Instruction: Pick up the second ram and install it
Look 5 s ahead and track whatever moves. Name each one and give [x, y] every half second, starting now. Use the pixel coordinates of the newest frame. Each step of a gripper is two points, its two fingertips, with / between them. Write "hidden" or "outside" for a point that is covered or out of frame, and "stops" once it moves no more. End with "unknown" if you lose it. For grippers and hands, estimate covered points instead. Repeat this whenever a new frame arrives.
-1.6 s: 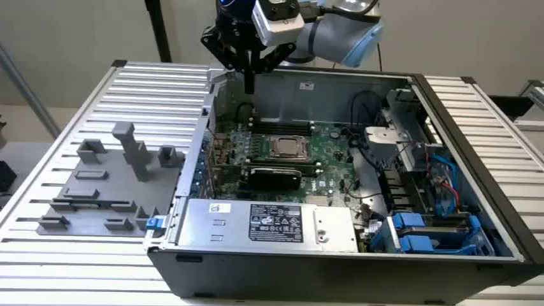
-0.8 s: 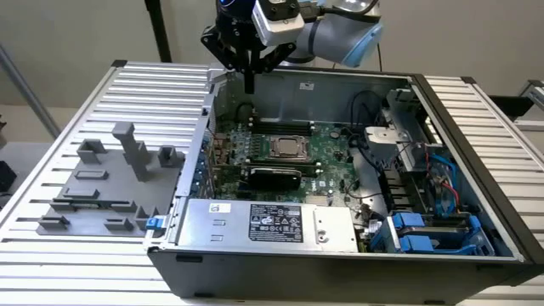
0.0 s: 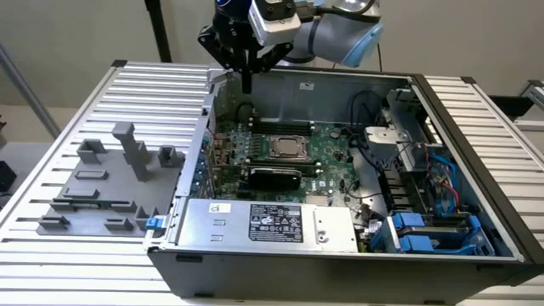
black robot gripper: [245, 93]/[249, 93] [230, 94]/[234, 94] [215, 95]/[219, 95] [199, 96]/[204, 96] [185, 97]/[190, 97] [169, 98]/[174, 98] [154, 100]/[159, 100] [138, 101]/[144, 101] [123, 103]/[128, 103] [109, 106]/[114, 106] [97, 109]/[102, 109]

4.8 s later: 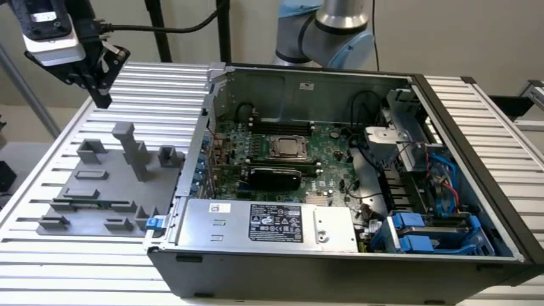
black robot gripper: [100, 107]/[105, 107] [92, 111]/[97, 111] [83, 115]/[88, 115] [75, 119]/[80, 119] [68, 125]/[73, 125] [66, 132]/[71, 132] [65, 136]/[71, 135] stops

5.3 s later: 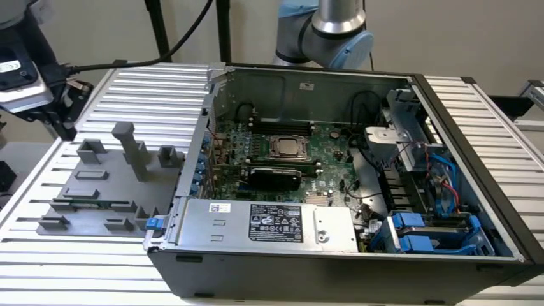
black robot gripper: [66, 139]/[71, 139] [67, 142]/[72, 141] [67, 144]/[73, 143] [68, 146]/[73, 145] [69, 148]/[74, 147] [70, 150]/[75, 149] [71, 152]/[76, 150] [73, 154]/[77, 152] [74, 155]/[78, 154] stops

